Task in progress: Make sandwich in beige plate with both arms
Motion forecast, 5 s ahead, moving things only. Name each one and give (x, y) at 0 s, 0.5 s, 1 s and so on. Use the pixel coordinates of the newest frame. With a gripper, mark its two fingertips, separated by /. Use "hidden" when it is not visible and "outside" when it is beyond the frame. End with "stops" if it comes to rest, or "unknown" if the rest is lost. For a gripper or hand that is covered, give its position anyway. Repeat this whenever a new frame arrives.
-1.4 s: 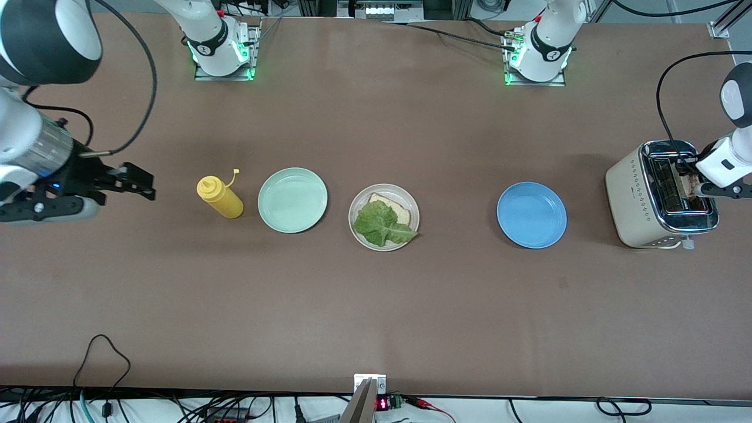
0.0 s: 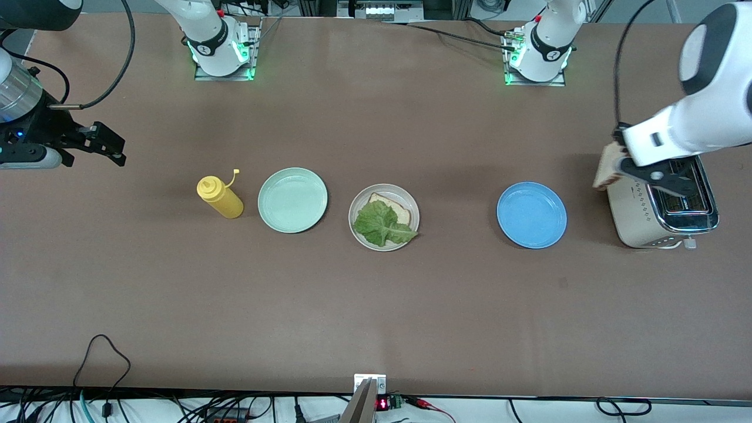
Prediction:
toasted bread slice: (609, 166) (502, 161) (434, 196) (399, 217) stops
robot's left gripper: (622, 148)/(626, 150) (508, 140)/(510, 142) (449, 193)/(450, 194) (407, 212)/(408, 213) (405, 210)/(407, 213) (409, 203)/(417, 218) (421, 200)/(435, 220) (457, 183)/(479, 205) (526, 162)/(559, 184) (599, 156)/(644, 171) (617, 145)/(665, 155)
robot's right gripper: (73, 163)/(121, 162) (71, 162)/(118, 162) (70, 162)/(116, 159) (71, 161)/(118, 158) (71, 161)/(118, 158) (71, 161)/(117, 158) (65, 160)/(112, 158) (60, 155)/(108, 153) stops

